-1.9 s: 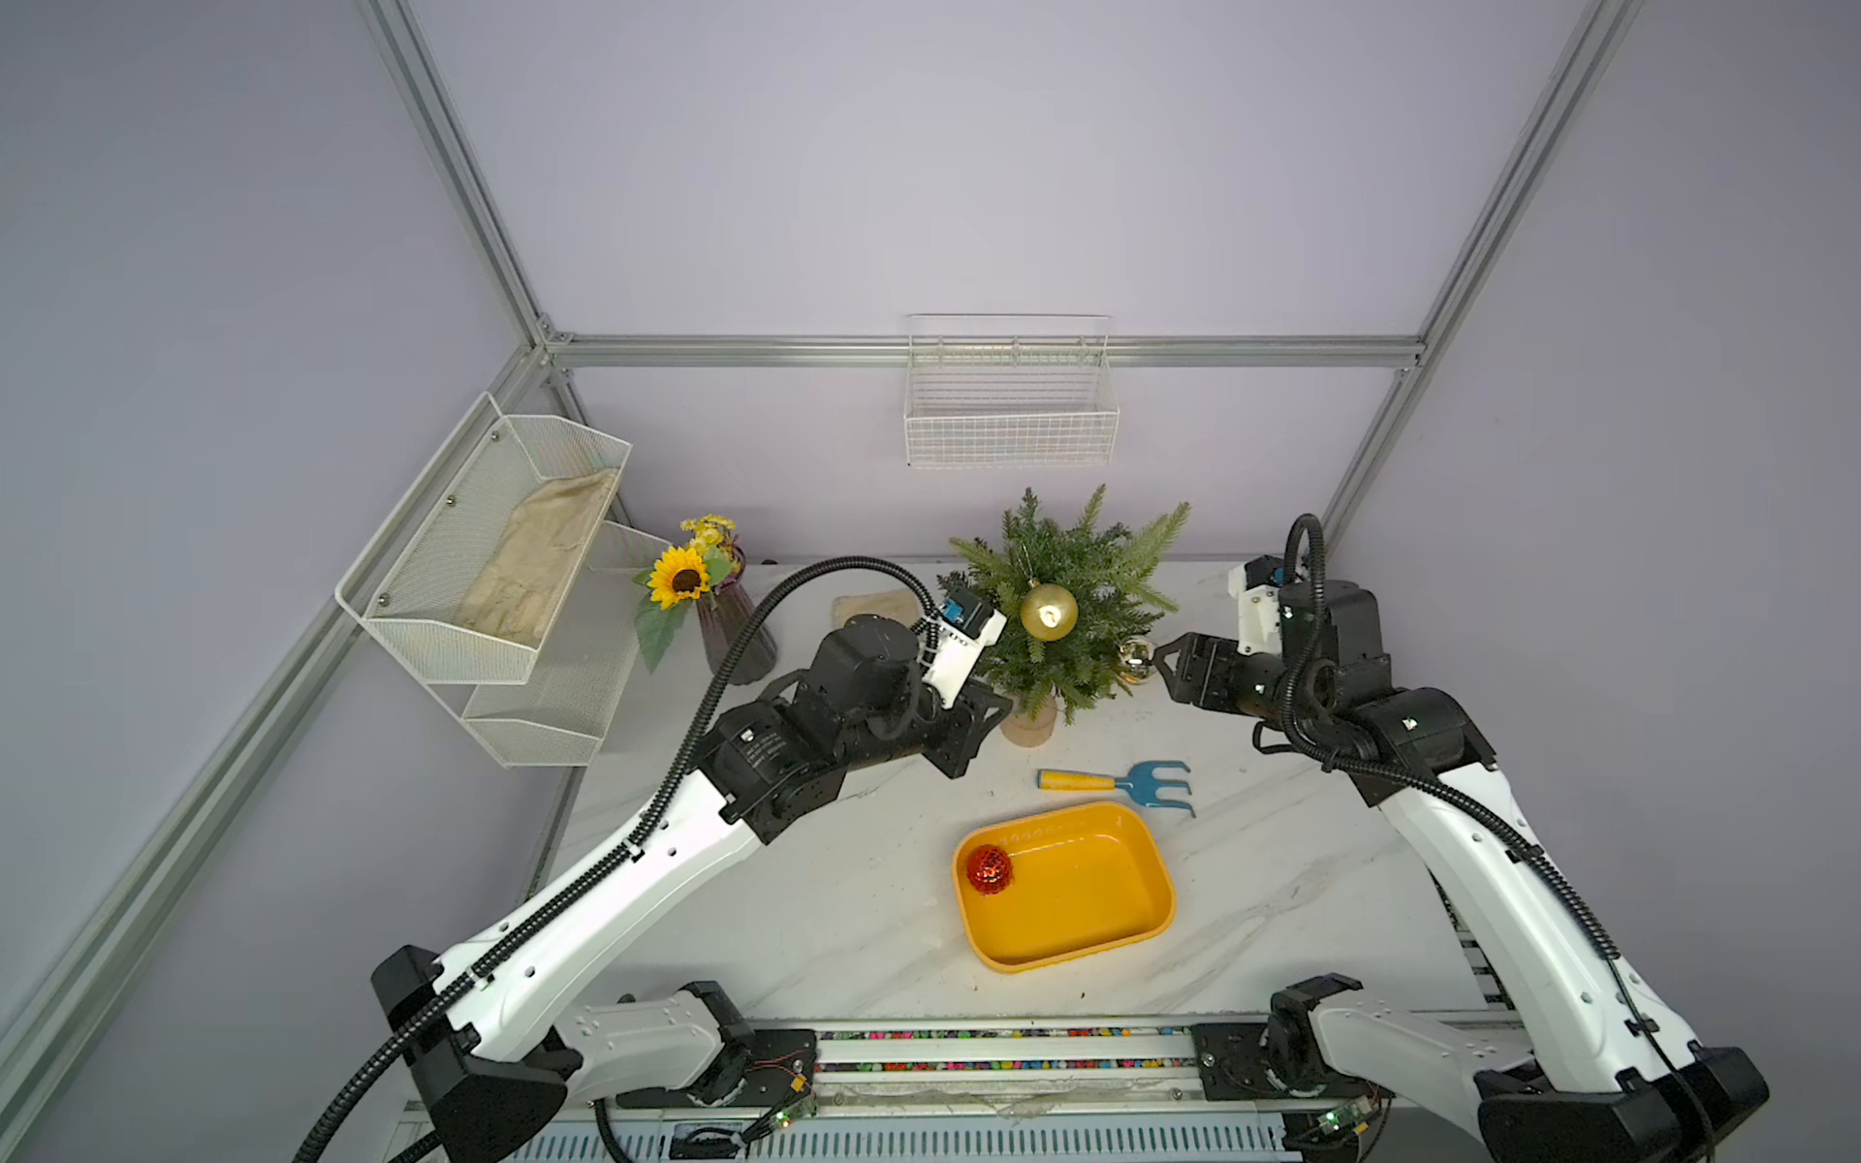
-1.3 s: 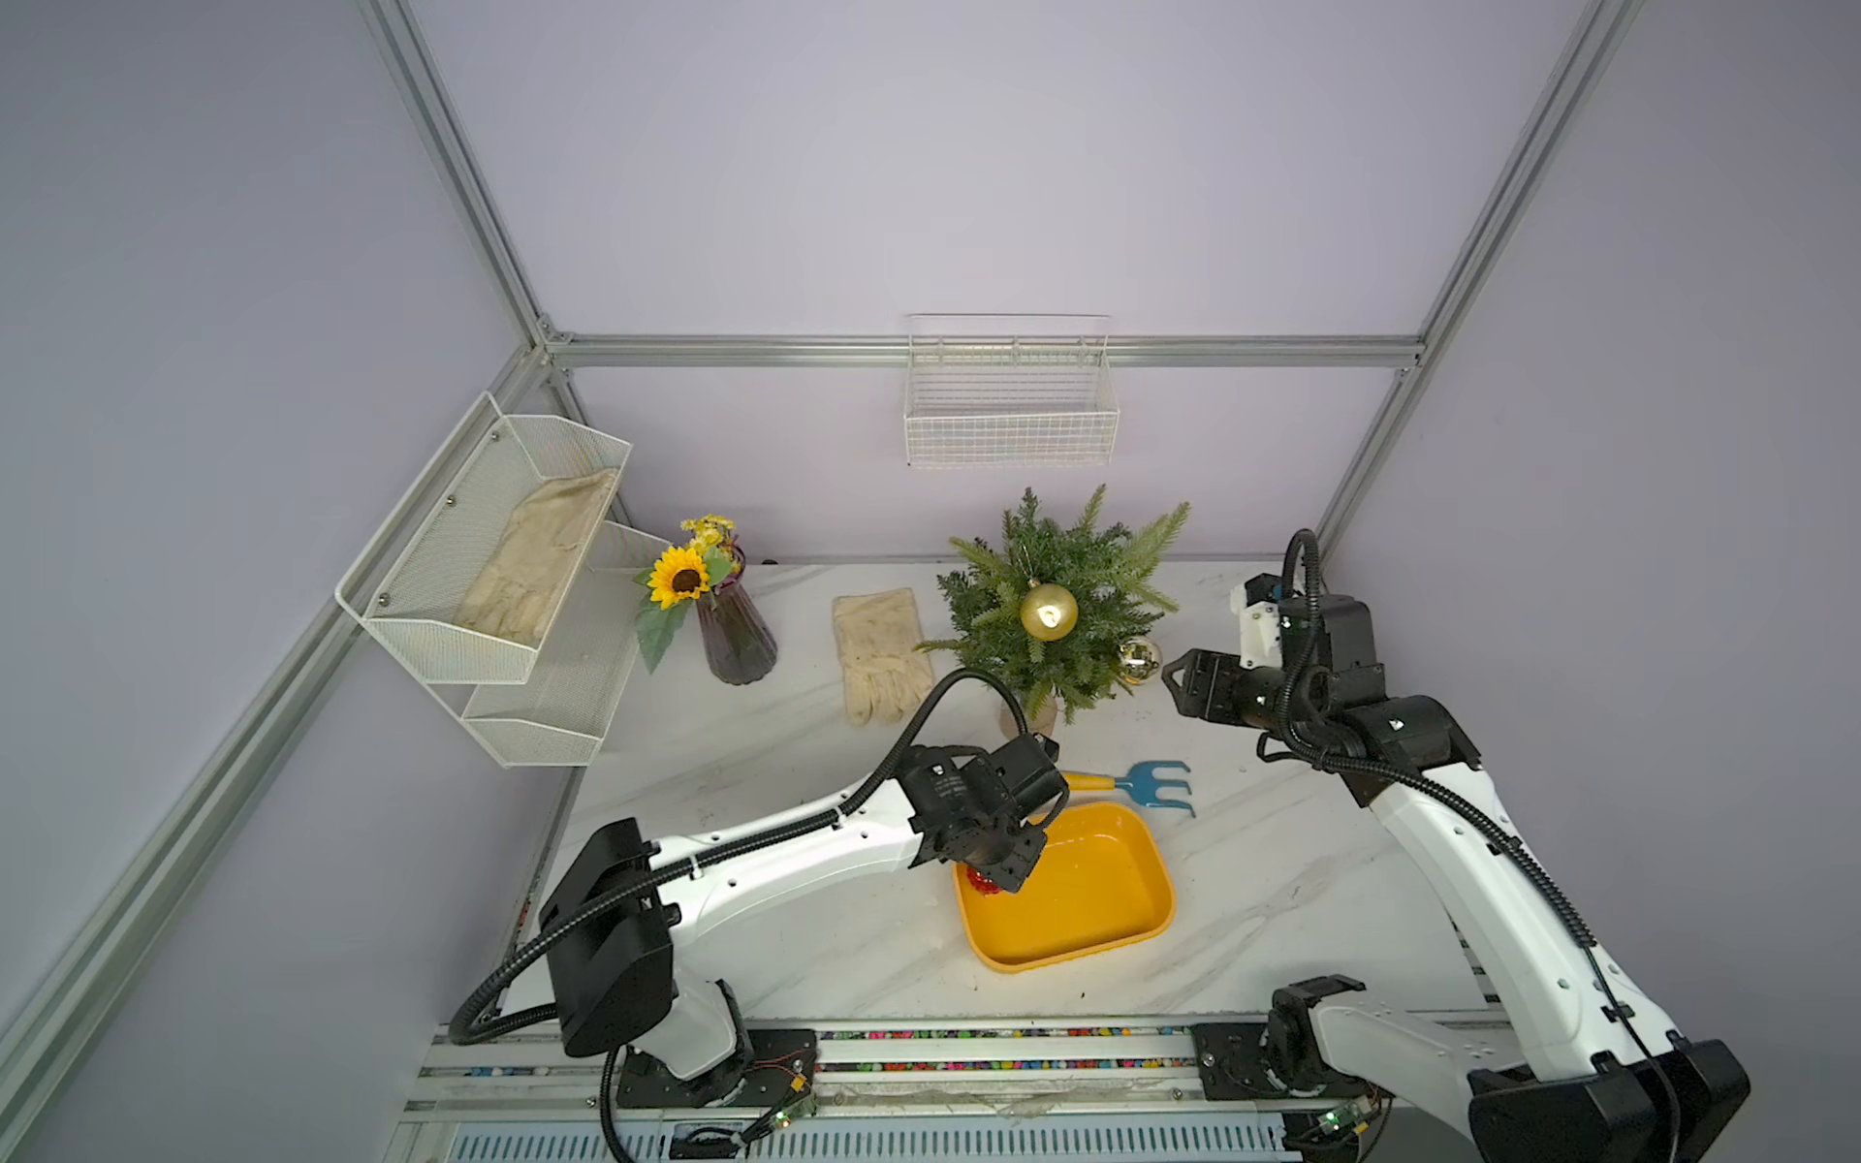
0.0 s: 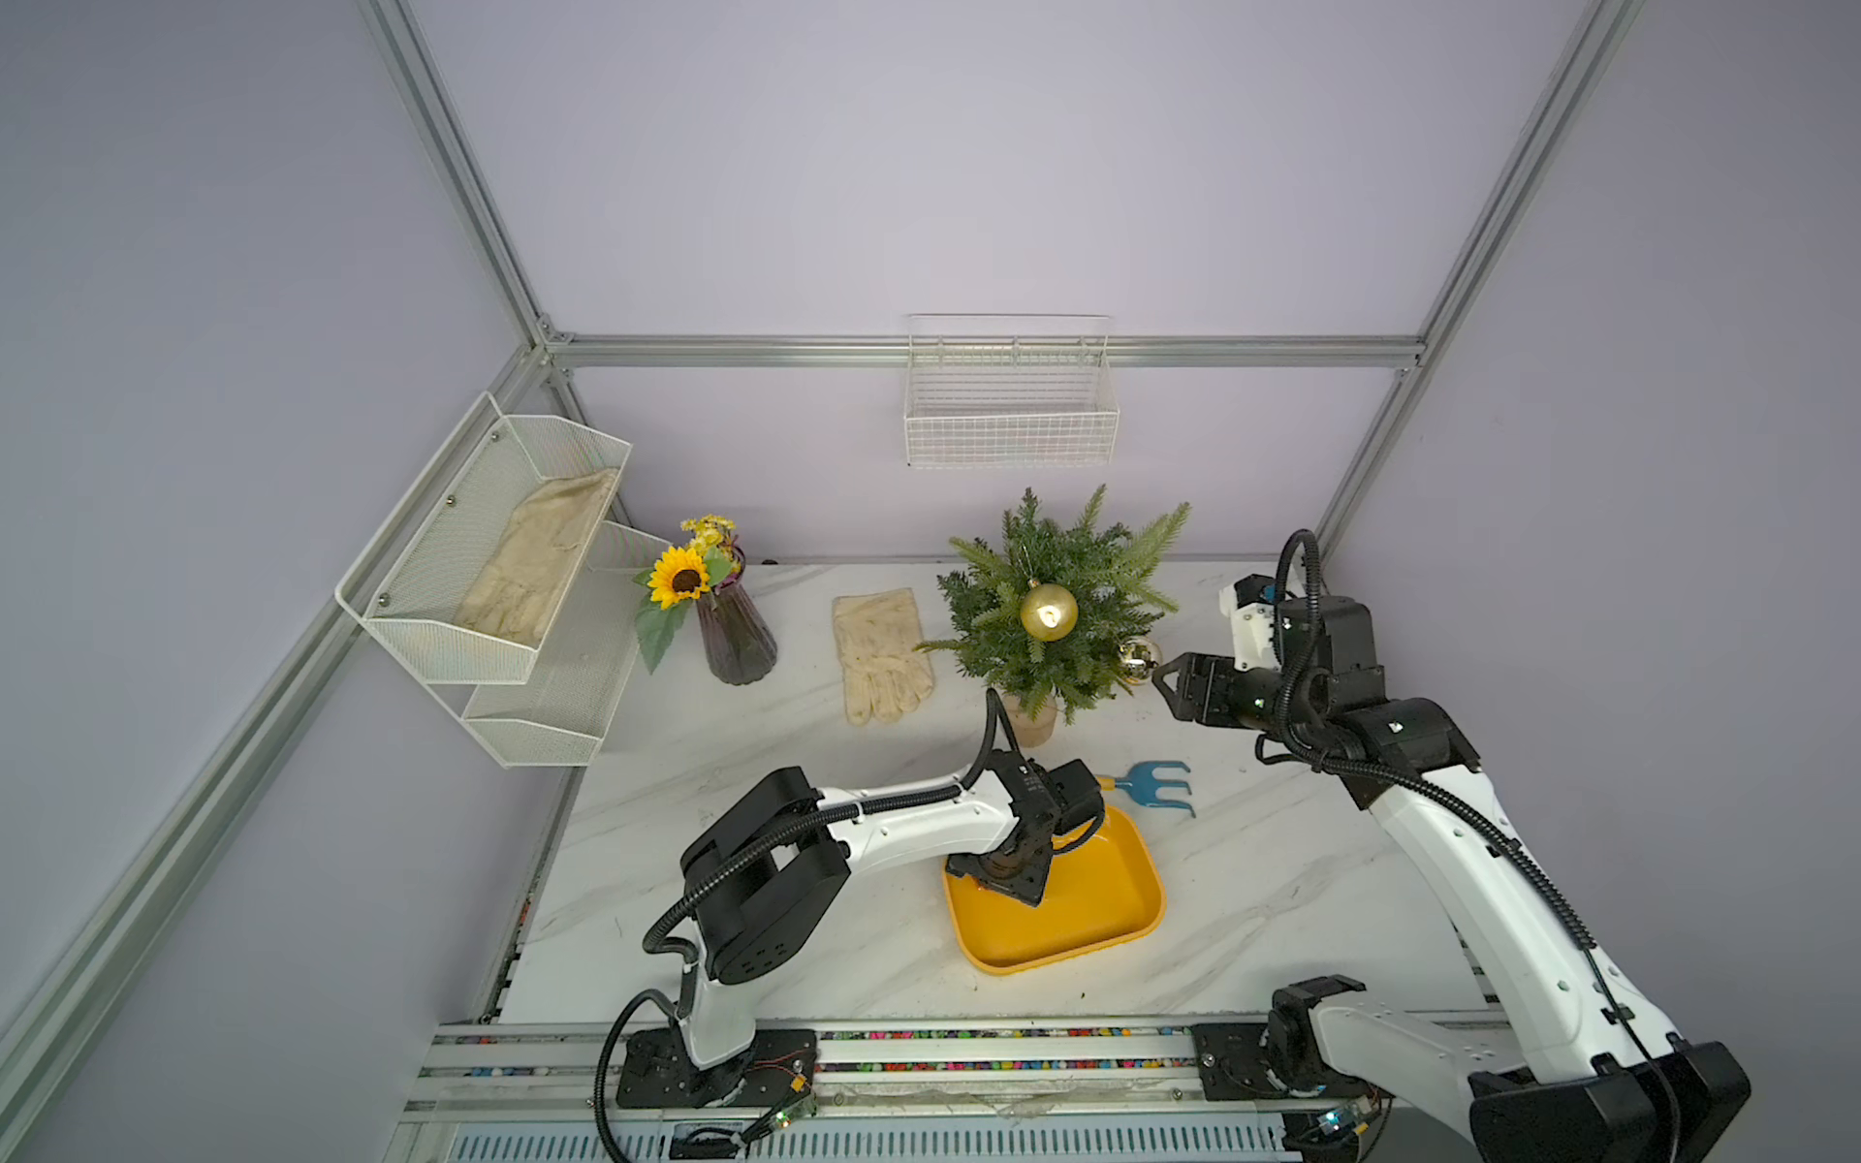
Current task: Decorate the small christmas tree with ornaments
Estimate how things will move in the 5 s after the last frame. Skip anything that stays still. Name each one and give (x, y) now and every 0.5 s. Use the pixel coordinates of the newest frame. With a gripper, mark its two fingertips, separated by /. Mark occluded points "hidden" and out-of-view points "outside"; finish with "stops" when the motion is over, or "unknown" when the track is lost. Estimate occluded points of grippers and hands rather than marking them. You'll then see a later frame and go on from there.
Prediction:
red ball ornament: hidden (997, 866) (997, 868) hidden hidden hidden hidden (933, 653) (962, 621) (969, 603) (959, 595)
robot's left gripper: (970, 868)/(1019, 886) (980, 862)/(1026, 880) (983, 864)/(1026, 881) (984, 847)/(1027, 863) (973, 805)/(1018, 821) (921, 755)/(967, 771) (878, 714)/(924, 727) (913, 644)/(958, 659) (961, 616)/(1003, 630) (952, 597)/(994, 612) (939, 582)/(982, 596)

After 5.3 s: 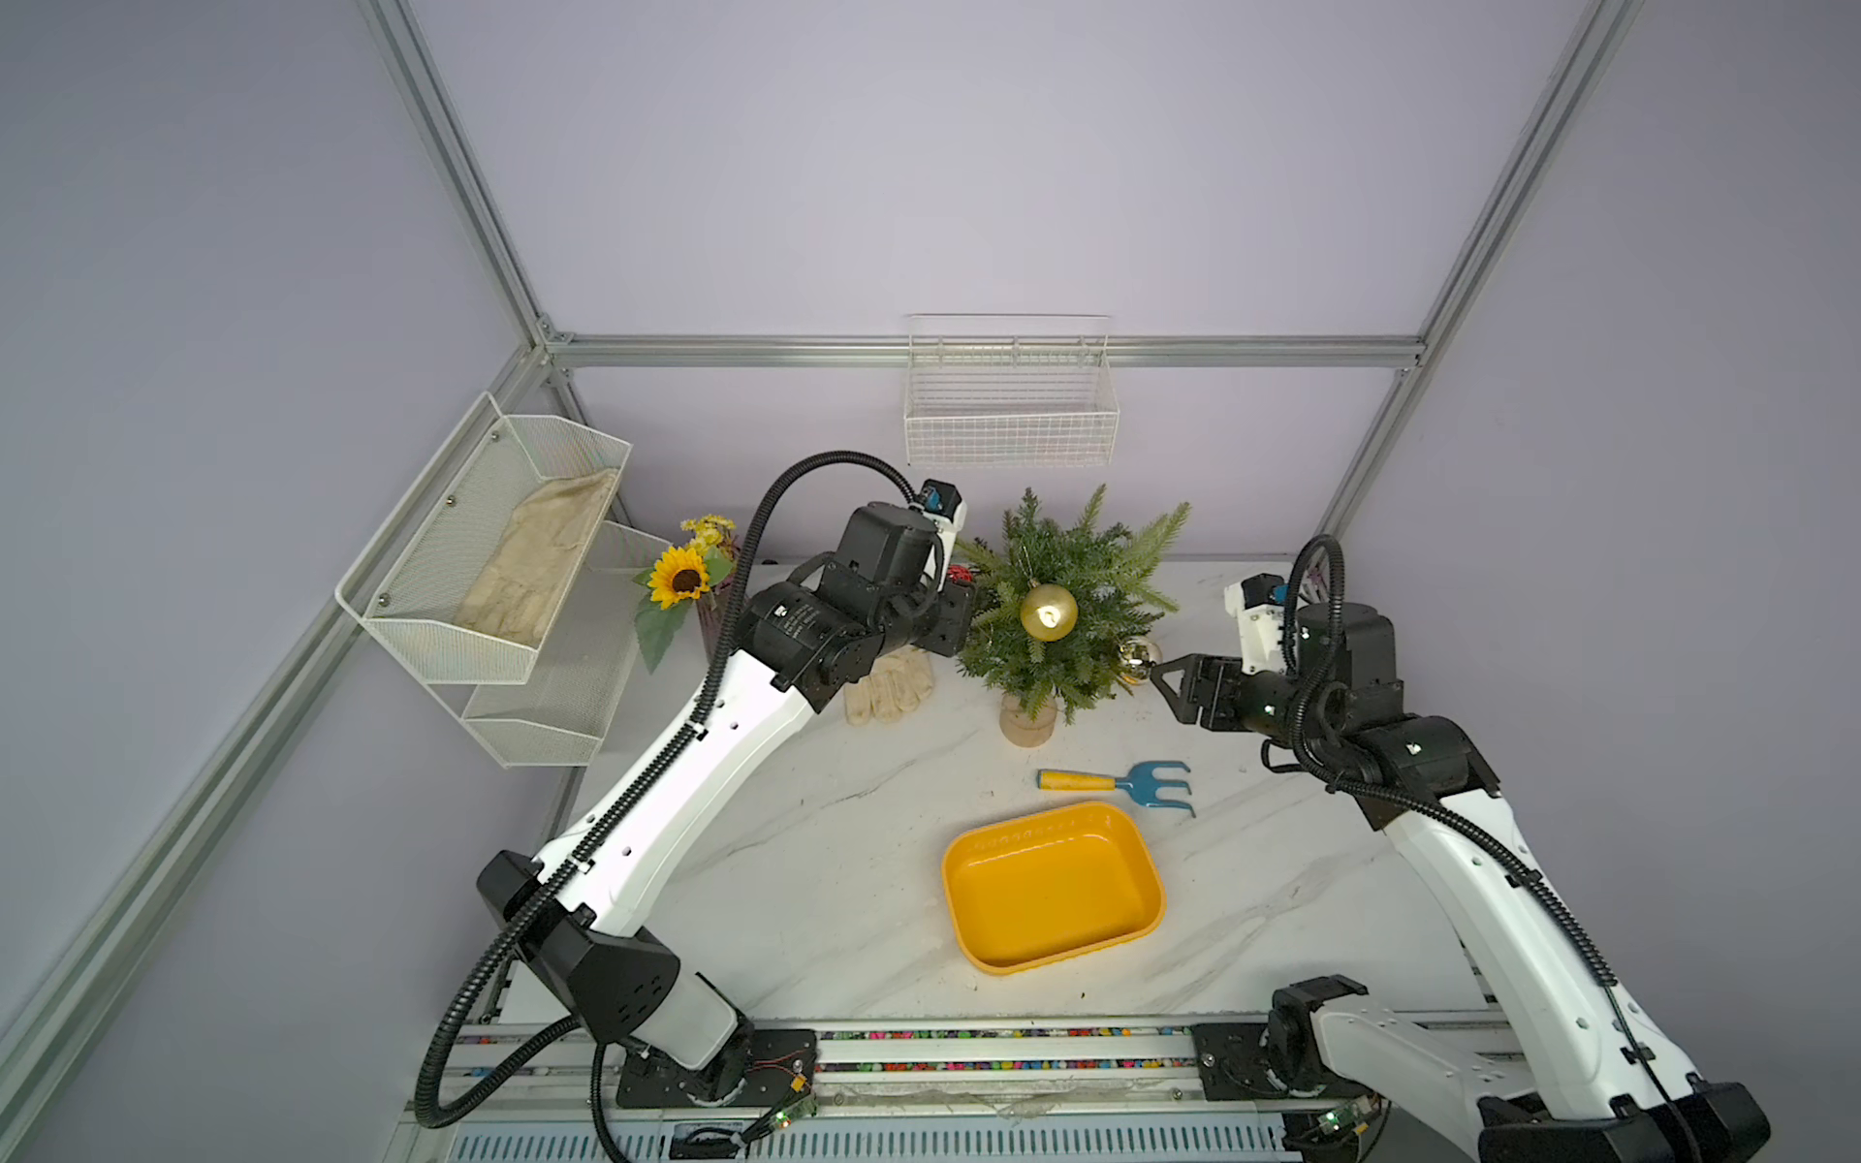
red ball ornament: (954, 590) (949, 600) (944, 612) (942, 624) (942, 625) (968, 658) (987, 683) (982, 683) stops
robot's left gripper: (932, 587)/(975, 600) (926, 600)/(968, 614) (925, 613)/(966, 626) (927, 627)/(968, 639) (929, 632)/(969, 643) (926, 625)/(977, 638) (927, 625)/(976, 638) (861, 615)/(928, 628) (754, 672)/(836, 666) (729, 707)/(804, 703) (696, 718)/(770, 710)
robot's right gripper: (1152, 672)/(1200, 676) (1152, 672)/(1200, 676) (1152, 672)/(1200, 676) (1152, 672)/(1199, 676) (1152, 672)/(1199, 676) (1152, 672)/(1199, 675) (1151, 673)/(1199, 677) (1157, 668)/(1209, 674) (1190, 618)/(1264, 637) (1212, 666)/(1278, 688) (1200, 668)/(1264, 682)

